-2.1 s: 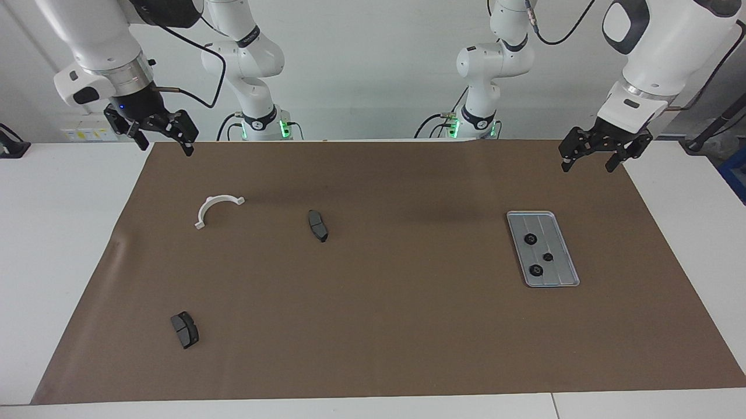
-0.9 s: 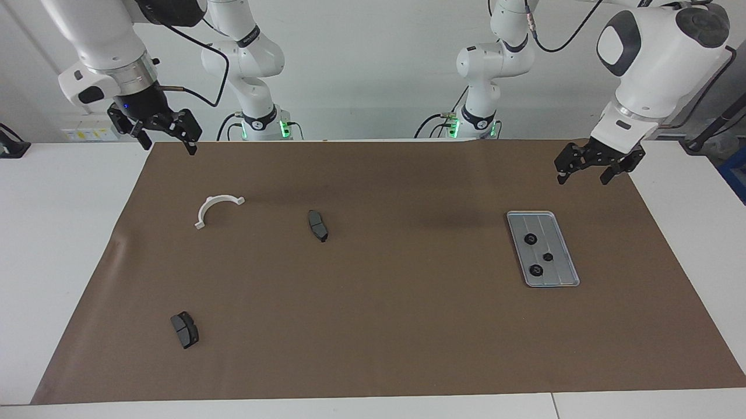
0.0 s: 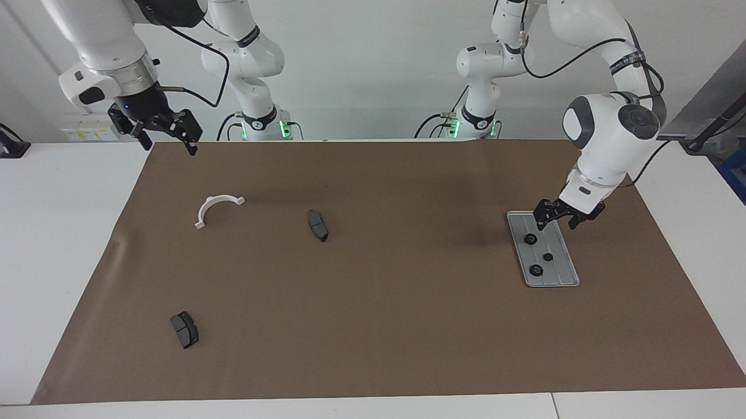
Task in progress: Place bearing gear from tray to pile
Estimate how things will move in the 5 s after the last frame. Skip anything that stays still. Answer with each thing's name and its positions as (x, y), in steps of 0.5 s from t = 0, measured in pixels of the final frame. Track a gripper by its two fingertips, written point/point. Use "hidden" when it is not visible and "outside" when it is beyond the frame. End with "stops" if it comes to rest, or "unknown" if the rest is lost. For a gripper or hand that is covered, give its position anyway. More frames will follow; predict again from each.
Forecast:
black bearing gear: (530, 239) (530, 239) (530, 239) (530, 239) (530, 239) (530, 239) (530, 239) (530, 239) (532, 239) (523, 241) (487, 237)
robot's left gripper: (542, 228)/(572, 226) (539, 235)/(562, 233) (530, 242)/(550, 240) (527, 242)/(545, 239) (523, 240)/(541, 237) (523, 239)/(539, 237) (524, 239)/(537, 237) (525, 239)/(536, 237) (525, 239)/(536, 237) (529, 240)/(540, 239) (481, 239)/(492, 236)

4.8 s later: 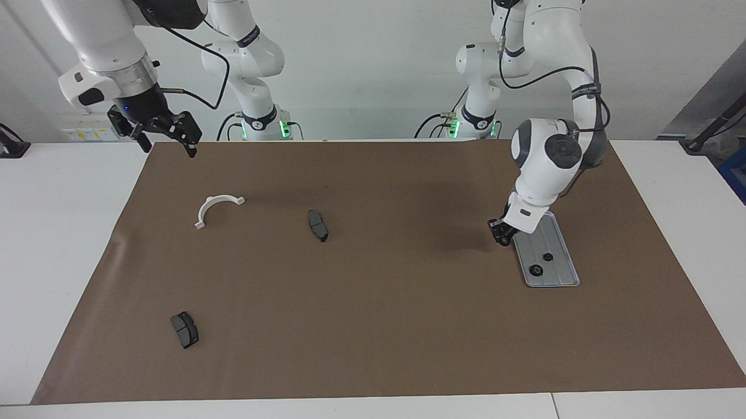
black bearing gear: (504, 240) (456, 233) (412, 224) (388, 219) (380, 223) (373, 226) stops
robot's left gripper: (500, 240)/(511, 238) (448, 233)/(458, 228) (405, 224)/(415, 220) (382, 220)/(392, 216) (369, 220)/(380, 217) (367, 222)/(385, 216) (423, 245)/(441, 239) (484, 258)/(502, 255) (523, 260)/(542, 257) (534, 264)/(551, 261) (537, 272)/(553, 269)
robot's right gripper: (150, 149)/(192, 154) (151, 169)/(192, 173) (159, 205)/(200, 206) (169, 219)/(209, 219) (183, 219)/(223, 218) (187, 219)/(227, 218) (257, 216)/(294, 215) (327, 216)/(360, 216) (350, 221)/(380, 219) (357, 222)/(385, 220) (360, 226)/(385, 223)

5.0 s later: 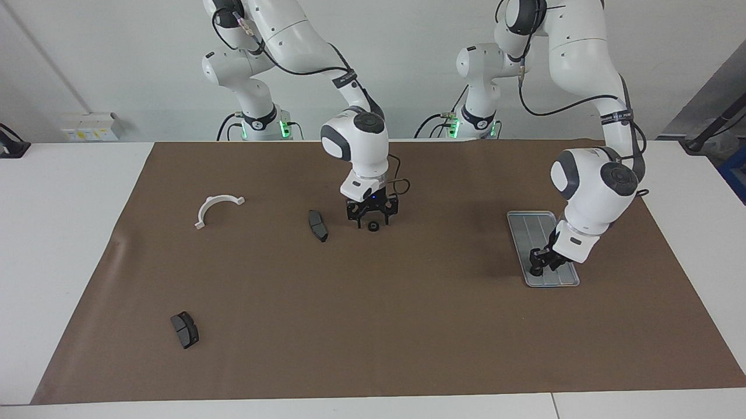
black bearing gear: (373, 226) (373, 226) (373, 226) (369, 227) (322, 228) (256, 241) (219, 257) (213, 268) (209, 276) stops
black bearing gear: (536, 270) (536, 270) (536, 270) (536, 270) (536, 270) (536, 270) (519, 268) (468, 262) (420, 254) (388, 246) (387, 248)
robot's left gripper: (537, 272)/(553, 269) (536, 276)/(552, 273) (534, 278)/(550, 274) (532, 277)/(547, 274) (533, 277)/(546, 274) (534, 277)/(545, 274) (533, 274)/(544, 271) (480, 271)/(490, 266) (416, 257)/(426, 251) (387, 249)/(397, 243) (389, 254)/(406, 244)
robot's right gripper: (360, 227)/(385, 223) (363, 229)/(385, 226) (366, 230)/(382, 228) (367, 231)/(378, 230) (323, 230)/(335, 231) (244, 245)/(257, 246) (207, 262)/(220, 263) (202, 278)/(215, 279) (184, 273)/(217, 276) (187, 252)/(223, 254) (201, 241)/(238, 243)

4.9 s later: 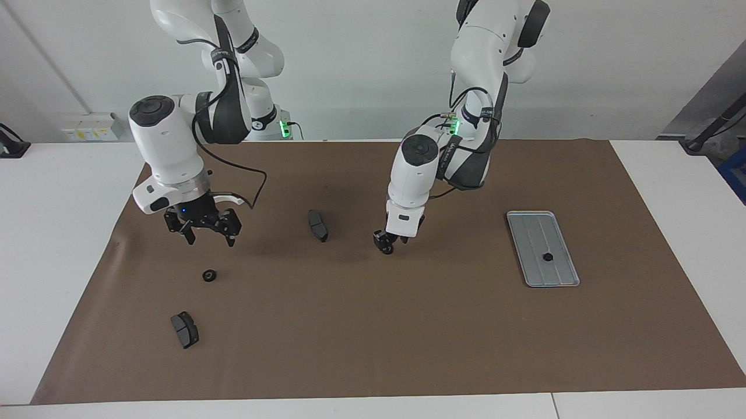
black bearing gear: (387, 248) (387, 248) (387, 248) (387, 248) (387, 248) (387, 248) (387, 248) (387, 248) (382, 248) (342, 248) (266, 247)
robot's left gripper: (386, 252)/(403, 243) (436, 269)/(453, 261) (509, 276)/(526, 271) (543, 271)/(560, 268) (545, 260)/(561, 259) (545, 257)/(561, 256) (544, 259)/(559, 258) (542, 259)/(555, 258) stops
robot's right gripper: (195, 242)/(231, 244) (256, 234)/(293, 234) (320, 234)/(355, 232) (356, 240)/(388, 239) (370, 248)/(401, 246) (375, 251)/(397, 250) (378, 249)/(399, 248) (377, 248)/(396, 247) (382, 249)/(393, 248) (340, 246)/(353, 247) (255, 246)/(269, 247)

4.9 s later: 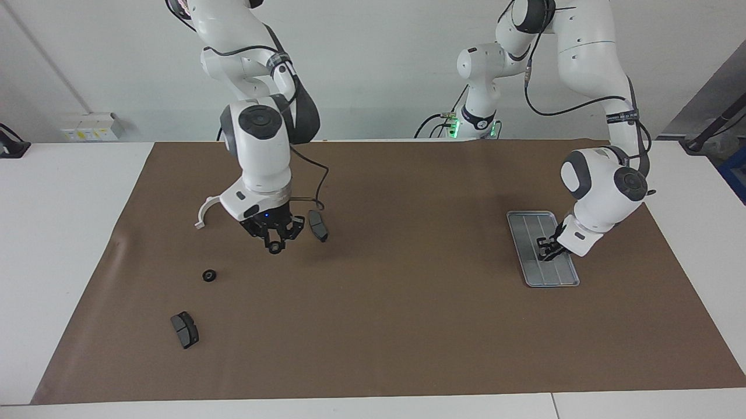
black bearing gear: (274, 247) (235, 247) stops
small black bearing gear: (548, 256) (543, 257) (508, 255) (468, 251) (408, 236) (383, 227) stops
robot's left gripper: (544, 259)/(552, 258) (540, 259)/(548, 259) (524, 262)/(532, 261) (459, 251)/(466, 250) (405, 237)/(413, 235) (377, 228)/(385, 227) (372, 227)/(387, 225) (387, 233)/(403, 229) (474, 238)/(490, 236) (545, 218)/(563, 218) (564, 174)/(596, 175)
robot's right gripper: (268, 245)/(282, 246) (231, 246)/(243, 246) (229, 243)/(241, 242) (219, 242)/(248, 240) (200, 240)/(237, 241) (216, 232)/(254, 231) (227, 233)/(265, 232) (267, 227)/(304, 227) (320, 227)/(355, 227) (356, 230)/(388, 231) (366, 231)/(397, 232)

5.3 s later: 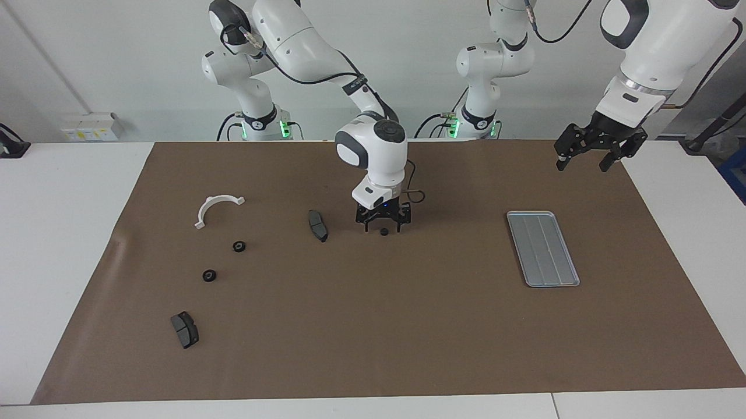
small black bearing gear: (384, 232) (384, 232) (384, 232) (383, 232) (376, 231) (342, 227) (281, 253) (248, 271) (239, 276) stops
robot's right gripper: (368, 230)/(397, 231) (372, 233)/(391, 233) (373, 233)/(390, 233) (376, 233)/(387, 233) (377, 234)/(384, 235) (342, 229)/(350, 229) (273, 255)/(282, 255) (234, 276)/(242, 276) (237, 276)/(247, 277) (221, 273)/(255, 274) (192, 247)/(232, 250)

